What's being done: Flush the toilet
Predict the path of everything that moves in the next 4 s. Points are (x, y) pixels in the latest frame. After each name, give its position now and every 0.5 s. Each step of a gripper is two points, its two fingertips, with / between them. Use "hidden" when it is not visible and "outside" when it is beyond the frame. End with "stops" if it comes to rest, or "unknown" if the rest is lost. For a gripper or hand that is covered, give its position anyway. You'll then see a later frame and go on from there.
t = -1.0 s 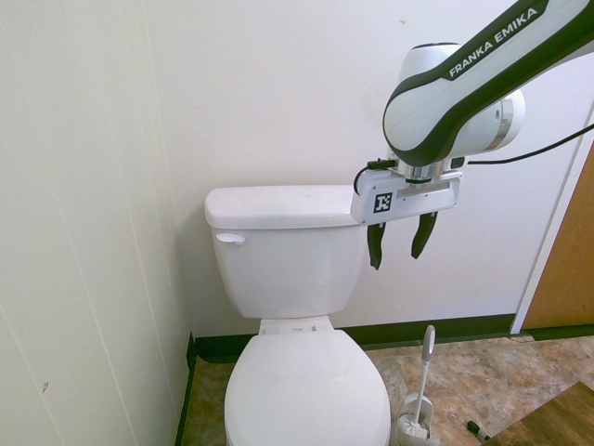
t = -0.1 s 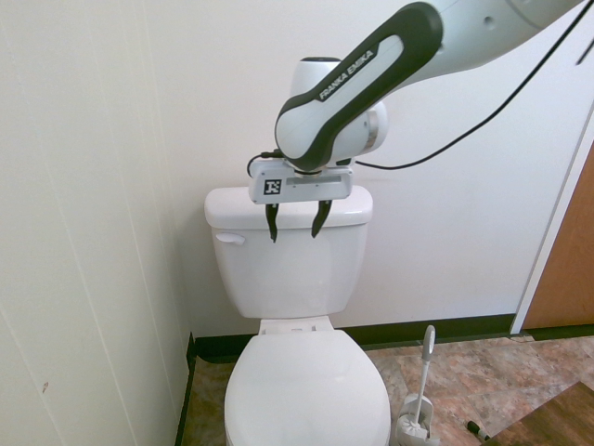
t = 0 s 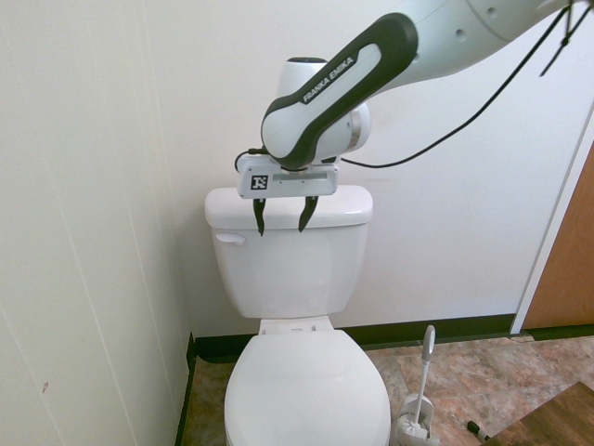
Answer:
robot gripper: (261, 235)/(300, 231) (220, 222)/(258, 220) (210, 220)/(246, 219) (213, 221)/(237, 221) (220, 224)/(230, 224) (224, 231)/(227, 231) (224, 236)/(227, 236) stops

